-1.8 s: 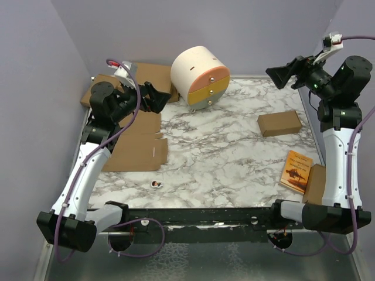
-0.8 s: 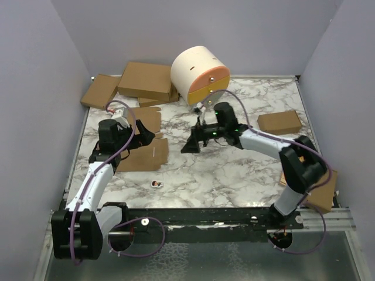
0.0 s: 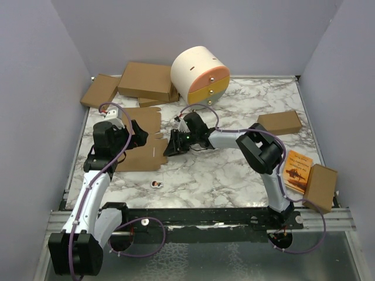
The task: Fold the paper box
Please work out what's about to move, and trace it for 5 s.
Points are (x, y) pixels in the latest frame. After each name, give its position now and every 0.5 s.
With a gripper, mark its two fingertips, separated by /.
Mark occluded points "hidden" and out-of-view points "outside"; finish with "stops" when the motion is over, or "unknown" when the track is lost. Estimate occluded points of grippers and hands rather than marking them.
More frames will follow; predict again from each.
unfolded brown cardboard box blank: (136, 141) (136, 141) (135, 138) (150, 108) (177, 103) (183, 97) (184, 91) (185, 93) (185, 97) (188, 98) (190, 99)
robot's left gripper: (130, 136)/(147, 133) (129, 135)/(146, 133) (130, 129)/(147, 130) (129, 113)/(147, 119) (137, 101)/(155, 111) (130, 89)/(142, 99) (139, 84)/(143, 95) (148, 80)/(150, 89) (150, 84)/(150, 84) (147, 96)/(147, 96) (148, 98)/(148, 98)
robot's right gripper: (164, 154)/(169, 155) (161, 154)/(164, 155) (164, 157)/(165, 157) (182, 123)/(182, 122) (222, 121)/(223, 120) (237, 109)/(237, 108) (237, 108)/(237, 107) (235, 109)/(235, 108) (234, 110)/(234, 108) (231, 127)/(230, 116) (236, 120)/(234, 108)

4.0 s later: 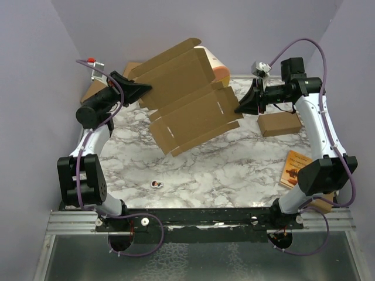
unfolded brown cardboard box blank: (185, 97) (188, 98) (190, 99) (193, 100) (196, 103) (196, 105) (196, 105) (193, 106) (195, 117) (197, 127) (197, 129)
robot's left gripper: (150, 84)/(150, 84) (147, 96)/(147, 96) (148, 98)/(148, 98) (155, 100)/(155, 100) (148, 96)/(148, 101) (148, 97)/(149, 102) (151, 97)/(152, 99) (153, 100)/(153, 100) (157, 113)/(157, 113) (164, 121)/(164, 121) (165, 122)/(165, 122)
robot's right gripper: (234, 111)/(234, 107) (231, 127)/(230, 116) (236, 120)/(234, 108) (236, 113)/(236, 110) (239, 115)/(239, 114) (239, 117)/(239, 116) (239, 117)/(239, 116) (240, 119)/(239, 111) (252, 97)/(254, 86) (237, 102)/(237, 90) (231, 109)/(231, 105)

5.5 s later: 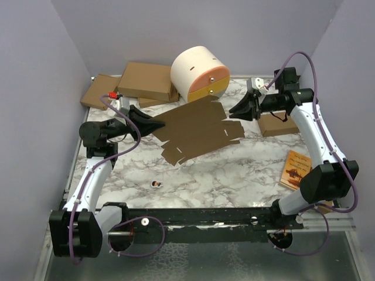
unfolded brown cardboard box blank: (197, 129) (196, 128) (195, 127) (195, 127) (196, 128) (197, 129) (198, 131) (198, 133) (195, 129) (193, 122) (191, 104)
robot's left gripper: (165, 122)/(165, 122) (165, 122)/(165, 122) (165, 123)/(165, 123) (165, 124)/(165, 124) (165, 124)/(165, 124) (165, 124)/(165, 124) (165, 124)/(165, 124) (165, 124)/(165, 124) (165, 124)/(165, 124) (160, 113)/(160, 113) (155, 99)/(155, 99)
robot's right gripper: (229, 116)/(229, 112) (226, 123)/(225, 116) (221, 127)/(220, 120) (220, 128)/(219, 122) (220, 128)/(219, 122) (220, 127)/(219, 123) (220, 127)/(219, 121) (219, 124)/(218, 123) (219, 126)/(218, 121) (239, 123)/(241, 100) (259, 113)/(263, 100)

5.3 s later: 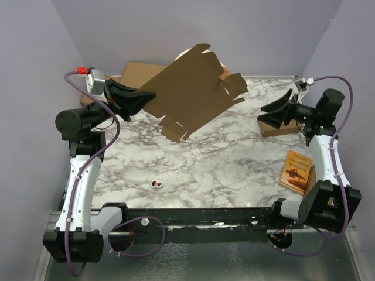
unfolded brown cardboard box blank: (190, 93) (198, 101) (201, 107) (199, 104) (199, 102) (199, 101) (199, 100) (200, 98) (200, 97) (198, 95) (196, 108)
robot's left gripper: (154, 92)/(154, 92) (155, 98)/(155, 98) (157, 102)/(157, 102) (158, 98)/(158, 98) (157, 96)/(157, 96) (157, 97)/(157, 97) (157, 97)/(157, 97) (157, 94)/(157, 94) (156, 90)/(156, 90) (155, 85)/(155, 85) (158, 98)/(158, 98)
robot's right gripper: (259, 116)/(262, 108) (261, 104)/(261, 102) (256, 113)/(256, 110) (255, 116)/(256, 113) (252, 119)/(251, 114) (250, 117)/(250, 111) (248, 117)/(247, 112) (247, 117)/(247, 114) (247, 117)/(247, 117) (247, 121)/(247, 114) (258, 113)/(265, 90)

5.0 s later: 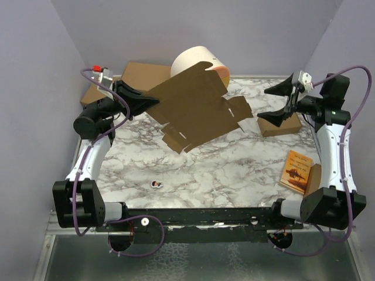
unfolded brown cardboard box blank: (196, 108) (197, 113) (196, 116) (200, 120) (204, 122) (208, 118) (212, 111) stops
robot's left gripper: (158, 98)/(158, 98) (170, 104)/(170, 104) (173, 107)/(173, 107) (175, 108)/(175, 108) (180, 109)/(180, 109) (167, 102)/(169, 108) (145, 103)/(148, 105) (169, 109)/(170, 115) (166, 112)/(168, 119) (162, 98)/(168, 118) (179, 93)/(182, 105)
robot's right gripper: (258, 113)/(265, 91) (231, 119)/(228, 94) (224, 113)/(223, 92) (224, 105)/(228, 85) (221, 107)/(220, 99) (222, 103)/(222, 102) (232, 91)/(232, 90) stops

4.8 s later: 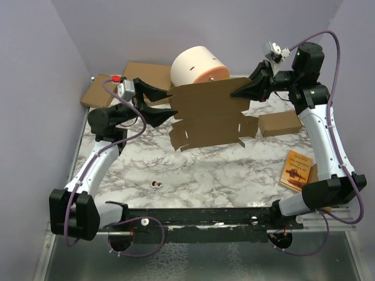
unfolded brown cardboard box blank: (211, 114) (211, 113) (201, 102) (193, 89) (195, 81) (197, 79) (199, 79) (209, 85) (207, 98) (206, 114) (205, 131)
robot's left gripper: (173, 93)/(177, 108) (188, 100)/(188, 101) (182, 96)/(182, 96) (165, 87)/(165, 87) (166, 82)/(166, 82) (166, 83)/(166, 83) (169, 84)/(169, 84) (188, 97)/(188, 97) (189, 106)/(189, 106) (193, 122)/(193, 122) (192, 137)/(192, 137)
robot's right gripper: (231, 93)/(231, 92) (231, 93)/(230, 92) (242, 100)/(242, 80) (237, 135)/(239, 128) (225, 124)/(226, 122) (226, 114)/(226, 113) (226, 111)/(226, 111) (229, 108)/(229, 108) (228, 114)/(229, 114) (225, 128)/(226, 128) (221, 139)/(222, 139)

